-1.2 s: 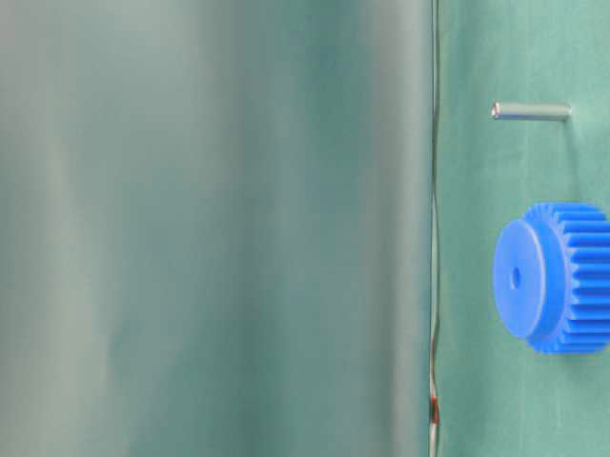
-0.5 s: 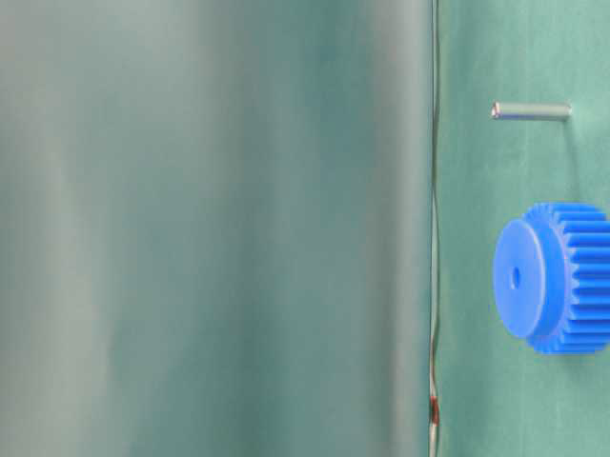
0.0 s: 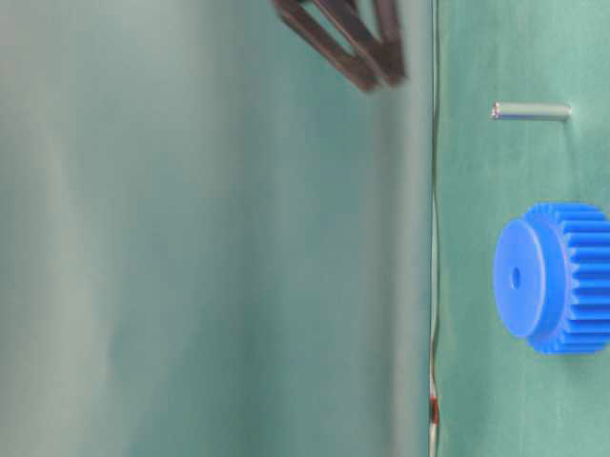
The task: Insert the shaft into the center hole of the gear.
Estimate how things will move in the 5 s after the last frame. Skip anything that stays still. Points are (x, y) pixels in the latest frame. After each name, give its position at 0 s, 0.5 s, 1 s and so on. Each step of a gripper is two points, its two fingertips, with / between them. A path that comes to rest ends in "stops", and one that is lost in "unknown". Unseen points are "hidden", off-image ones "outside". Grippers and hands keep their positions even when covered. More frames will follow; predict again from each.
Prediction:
silver metal shaft: (531, 111) (531, 111) (507, 113) (477, 114) (447, 116) (423, 203) (436, 258) (467, 272) (476, 275) (498, 277) (538, 277)
black robot gripper: (398, 82)/(371, 89) (499, 114)/(466, 111) (489, 119)/(464, 114) (453, 119)/(438, 115) (417, 120)/(412, 116) (393, 206)/(389, 202) (404, 263)/(400, 257) (436, 279)/(431, 274) (445, 284)/(440, 277) (468, 285)/(463, 279) (509, 285)/(503, 279)

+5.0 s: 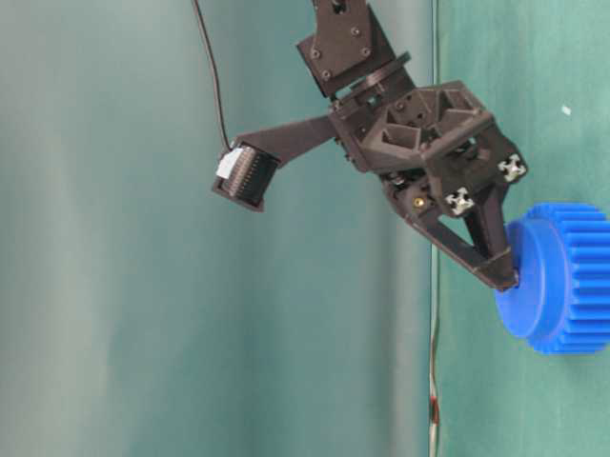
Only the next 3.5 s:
black robot gripper: (509, 285)/(503, 279) (512, 287)/(501, 280) (443, 275)/(434, 270) (373, 264)/(366, 259) (256, 124)/(250, 123) (219, 52)/(214, 52) (213, 40)/(208, 40) (212, 40)/(207, 40)

